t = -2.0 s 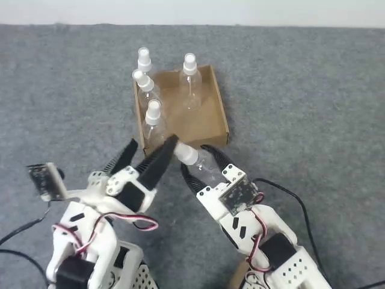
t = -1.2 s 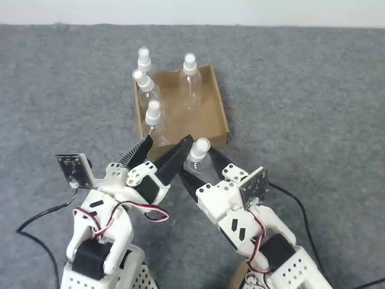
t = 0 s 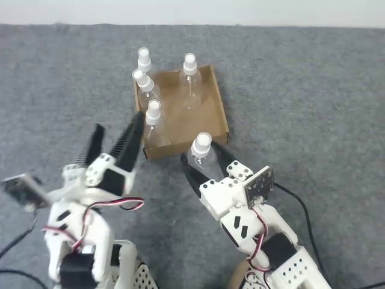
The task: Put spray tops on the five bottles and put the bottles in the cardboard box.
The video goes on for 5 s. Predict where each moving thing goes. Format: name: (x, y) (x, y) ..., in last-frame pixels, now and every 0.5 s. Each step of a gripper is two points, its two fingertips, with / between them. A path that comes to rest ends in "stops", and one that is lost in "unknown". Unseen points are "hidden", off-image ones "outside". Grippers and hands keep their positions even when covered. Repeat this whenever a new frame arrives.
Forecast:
clear spray bottle with white top: (202, 158) (205, 156) (206, 156) (206, 156) (207, 155) (208, 143) (203, 115) (201, 102) (202, 99) (202, 101) (203, 108)
left gripper: (99, 125)/(141, 112) (55, 140)/(93, 114) (62, 144)/(88, 126) (69, 148)/(83, 139) (75, 151)/(79, 149) (75, 149)/(79, 147) (75, 149)/(79, 147) (75, 149)/(79, 147) (75, 149)/(79, 147) (73, 149)/(78, 147) (70, 150)/(75, 148)
right gripper: (183, 154)/(210, 141) (186, 151)/(214, 139) (187, 152)/(214, 140) (188, 154)/(214, 142) (188, 153)/(215, 140) (188, 139)/(217, 127) (183, 115)/(210, 104) (182, 99)/(208, 90) (184, 95)/(208, 88) (186, 95)/(208, 88) (187, 100)/(209, 94)

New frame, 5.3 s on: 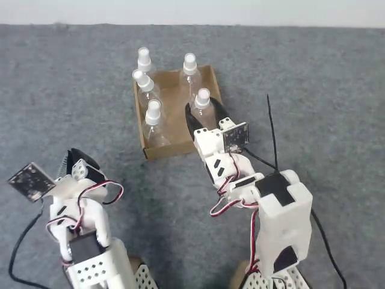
left gripper: (69, 151)/(73, 149) (69, 151)/(73, 149) (69, 151)/(73, 149) (69, 151)/(74, 149) (70, 152)/(75, 150) (70, 152)/(75, 150) (70, 152)/(75, 150) (81, 151)/(85, 149) (99, 150)/(103, 148) (102, 151)/(107, 149) (106, 152)/(110, 150)
right gripper: (188, 104)/(210, 97) (191, 102)/(217, 93) (192, 102)/(219, 92) (192, 102)/(225, 91) (193, 104)/(232, 91) (196, 106)/(236, 93) (196, 111)/(236, 96) (192, 117)/(227, 101) (195, 119)/(221, 106) (198, 122)/(222, 109) (201, 124)/(223, 111)

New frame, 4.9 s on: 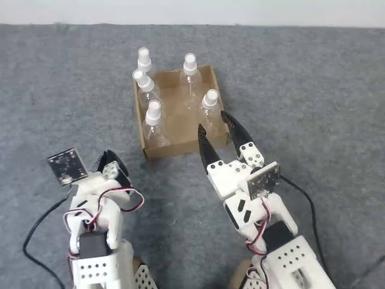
left gripper: (105, 152)/(109, 150) (107, 152)/(111, 151) (107, 152)/(111, 151) (107, 152)/(111, 151) (107, 152)/(111, 151) (107, 152)/(111, 151) (107, 152)/(111, 151) (108, 153)/(112, 151) (108, 153)/(112, 152) (111, 156)/(115, 155) (117, 164)/(121, 163)
right gripper: (200, 124)/(222, 111) (206, 126)/(223, 116) (219, 128)/(229, 125) (236, 132)/(246, 131) (245, 140)/(254, 139) (248, 149)/(257, 148) (249, 160)/(258, 160) (252, 171)/(261, 171) (256, 182)/(264, 182) (258, 188)/(266, 189) (258, 188)/(266, 189)

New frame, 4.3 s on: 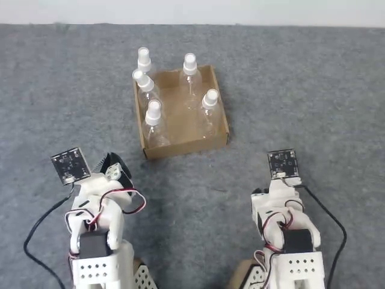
left gripper: (108, 154)/(112, 152) (115, 161)/(119, 160) (121, 168)/(125, 167) (124, 174)/(128, 173) (125, 179)/(129, 179) (126, 184)/(130, 183) stops

